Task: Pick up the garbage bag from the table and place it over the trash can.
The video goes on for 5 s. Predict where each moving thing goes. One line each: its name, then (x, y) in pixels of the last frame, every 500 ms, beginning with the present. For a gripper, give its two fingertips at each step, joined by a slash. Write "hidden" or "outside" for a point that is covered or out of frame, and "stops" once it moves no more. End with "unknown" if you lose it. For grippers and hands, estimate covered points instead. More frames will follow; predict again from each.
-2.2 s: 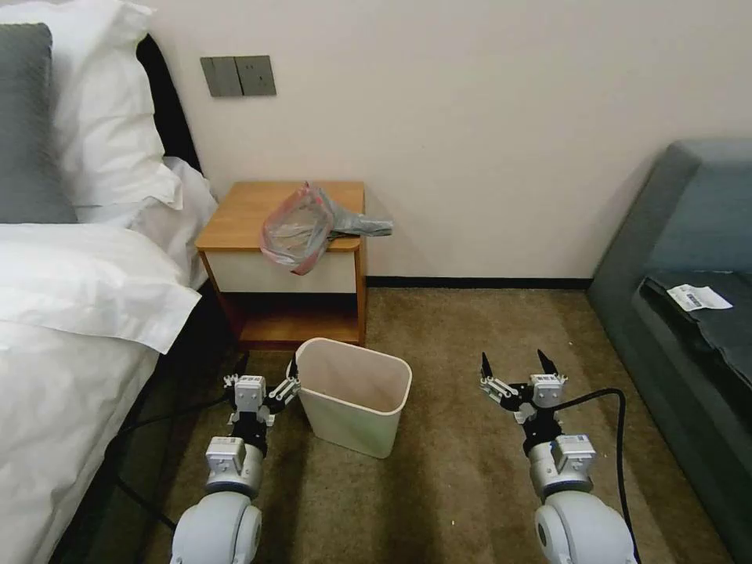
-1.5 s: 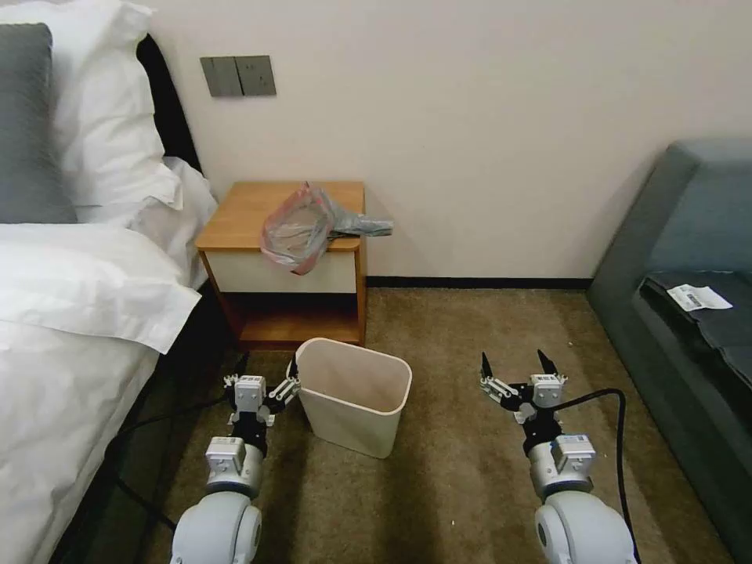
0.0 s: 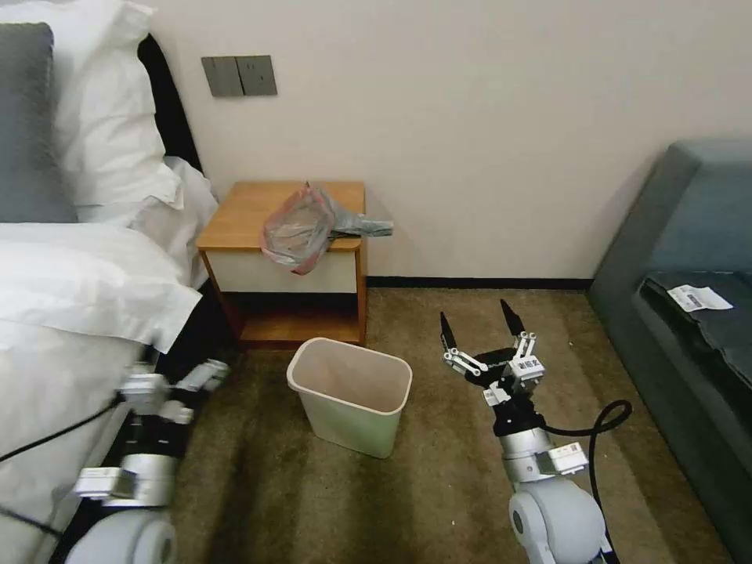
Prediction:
gray garbage bag with red trim: (315, 228) (315, 228) (315, 228) (315, 228) (315, 228) (315, 228) (316, 229) (316, 230) (301, 273) (294, 336) (295, 373)
robot's left gripper: (153, 330)/(214, 327) (219, 328)/(271, 331) (210, 325)/(261, 324) (212, 326)/(262, 324) (213, 329)/(263, 326) (213, 333)/(264, 331) (213, 337)/(264, 335) (212, 337)/(263, 336) (168, 309)/(221, 300) (183, 321)/(234, 314) (186, 326)/(238, 320)
robot's right gripper: (504, 304)/(445, 316) (474, 265)/(421, 287) (412, 221)/(380, 261) (377, 205)/(371, 247) (379, 201)/(374, 242) (372, 209)/(368, 234) (371, 222)/(371, 224) (373, 223)/(373, 224) (358, 277)/(358, 277) (355, 343)/(355, 343) (361, 375)/(361, 375)

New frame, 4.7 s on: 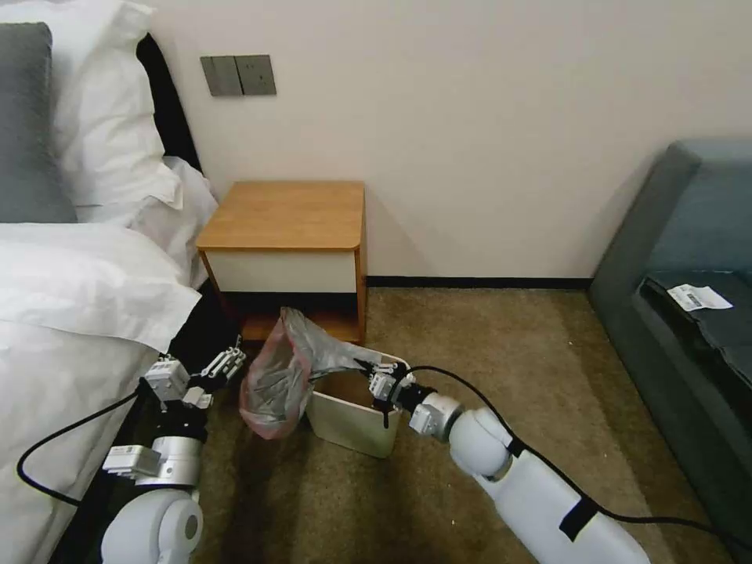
gray garbage bag with red trim: (297, 371) (294, 374) (294, 380) (301, 375) (306, 372) stops
robot's left gripper: (185, 326)/(236, 319) (189, 325)/(241, 320) (191, 323)/(242, 318) (213, 322)/(260, 316) (264, 309)/(305, 301) (277, 346)/(313, 339) (277, 351)/(312, 347) (279, 352)/(312, 352) (287, 361)/(313, 363) (307, 367)/(324, 368) (310, 371)/(315, 371)
robot's right gripper: (357, 362)/(357, 362) (358, 373)/(358, 373) (371, 355)/(360, 381) (396, 343)/(381, 394) (415, 293)/(385, 337) (425, 290)/(392, 333) (434, 291)/(400, 332) (430, 295)/(396, 338) (433, 301)/(400, 346) stops

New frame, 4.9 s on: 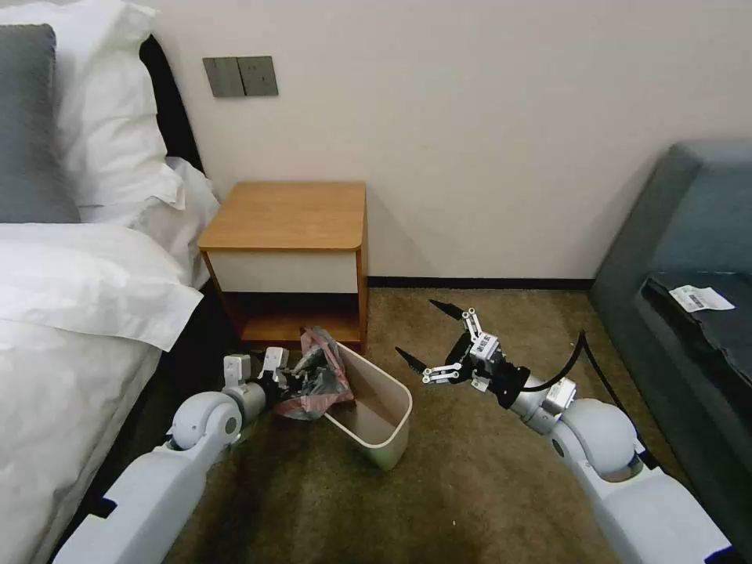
gray garbage bag with red trim: (314, 375) (306, 366) (294, 376) (283, 383) (280, 381) (282, 383) (281, 383) (284, 380) (289, 374) (308, 364) (327, 350)
beige trash can: (358, 399) (344, 375) (332, 372) (329, 376) (330, 375) (332, 375) (332, 375) (330, 375) (328, 375) (323, 365) (331, 345)
robot's left gripper: (311, 370)/(316, 370) (298, 359)/(302, 358) (279, 369)/(283, 368) (263, 363)/(267, 361) (266, 368)/(270, 366) (266, 364)/(270, 362) (266, 364)/(270, 363) (265, 365)/(268, 364) (263, 370)/(267, 368) (250, 357)/(254, 356) (258, 337)/(262, 336)
robot's right gripper: (434, 303)/(400, 349) (429, 304)/(395, 350) (404, 298)/(359, 331) (326, 345)/(281, 381) (326, 341)/(284, 371) (310, 349)/(283, 369) (299, 355)/(294, 359) (295, 353)/(295, 353) (322, 311)/(321, 311) (373, 289)/(373, 289) (413, 290)/(413, 290)

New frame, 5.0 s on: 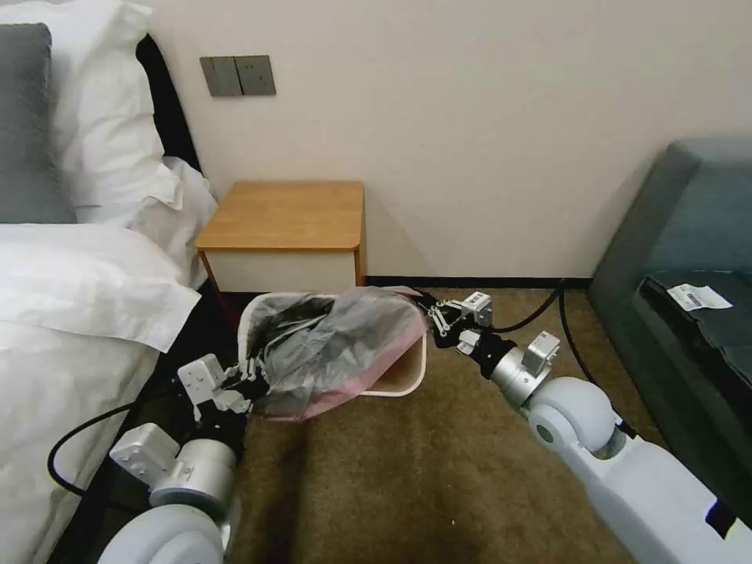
gray garbage bag with red trim: (327, 350) (329, 337) (320, 336) (317, 328) (315, 330) (315, 329) (314, 326) (313, 325) (310, 328) stops
beige trash can: (331, 345) (331, 334) (321, 336) (318, 330) (317, 332) (316, 331) (315, 328) (314, 328) (313, 331) stops
robot's left gripper: (258, 337)/(262, 336) (259, 336)/(262, 333) (254, 341)/(257, 339) (252, 336)/(255, 334) (250, 338)/(253, 335) (245, 334)/(249, 332) (247, 337)/(251, 334) (249, 339)/(252, 337) stops
robot's right gripper: (413, 290)/(413, 290) (411, 299)/(411, 299) (429, 288)/(406, 298) (392, 326)/(359, 321) (379, 340)/(346, 332) (384, 343)/(348, 338) (378, 328)/(352, 323) (367, 321)/(360, 320) (365, 318)/(365, 318) (370, 316)/(370, 316) (373, 318)/(373, 318)

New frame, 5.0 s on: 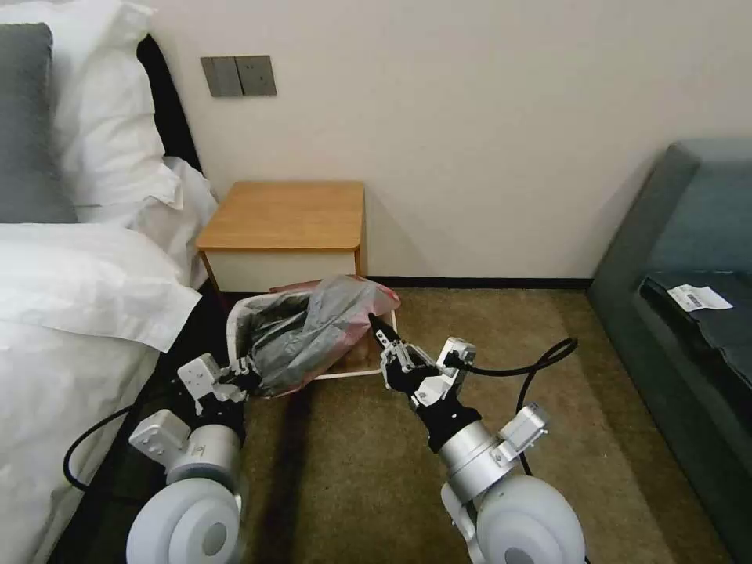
gray garbage bag with red trim: (308, 333) (303, 336) (300, 342) (303, 341) (307, 339) (313, 337) (320, 334) (330, 346) (335, 348) stops
beige trash can: (311, 336) (311, 341) (310, 348) (309, 347) (309, 344) (313, 339) (318, 334) (328, 345) (333, 347) stops
robot's left gripper: (245, 342)/(248, 341) (243, 348)/(246, 346) (243, 355)/(246, 353) (240, 351)/(243, 349) (234, 349)/(237, 347) (229, 347)/(232, 345) (236, 340)/(239, 338) (269, 374)/(272, 371) (275, 376)/(278, 374) stops
robot's right gripper: (373, 318)/(373, 318) (359, 309)/(351, 308) (352, 302)/(325, 295) (354, 301)/(344, 300) (380, 307)/(379, 307) (406, 323)/(406, 323) (409, 343)/(409, 343) (421, 341)/(421, 341) (426, 344)/(426, 344) (432, 349)/(432, 349) (434, 352)/(434, 352)

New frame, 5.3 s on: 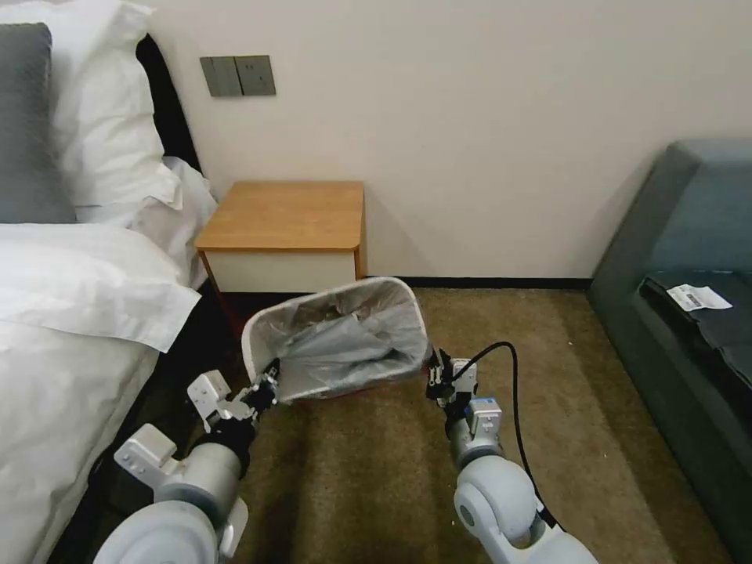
gray garbage bag with red trim: (337, 341) (333, 331) (324, 338) (317, 347) (316, 350) (315, 353) (315, 357) stops
beige trash can: (335, 340) (332, 330) (324, 337) (317, 347) (317, 351) (316, 354) (316, 358) stops
robot's left gripper: (274, 364)/(276, 362) (268, 330)/(270, 327) (256, 337)/(259, 336) (251, 337)/(255, 336) (254, 332)/(258, 332) (254, 333)/(258, 332) (252, 336)/(256, 335) (253, 339)/(257, 339) (257, 339)/(261, 338) (254, 342)/(258, 342) (249, 342)/(253, 341)
robot's right gripper: (441, 352)/(435, 352) (454, 354)/(420, 357) (482, 290)/(422, 302) (364, 301)/(345, 324) (352, 350)/(352, 350) (318, 349)/(318, 349) (303, 354)/(303, 355) (300, 343)/(300, 344) (293, 349)/(293, 349) (289, 344)/(289, 344) (287, 354)/(287, 355)

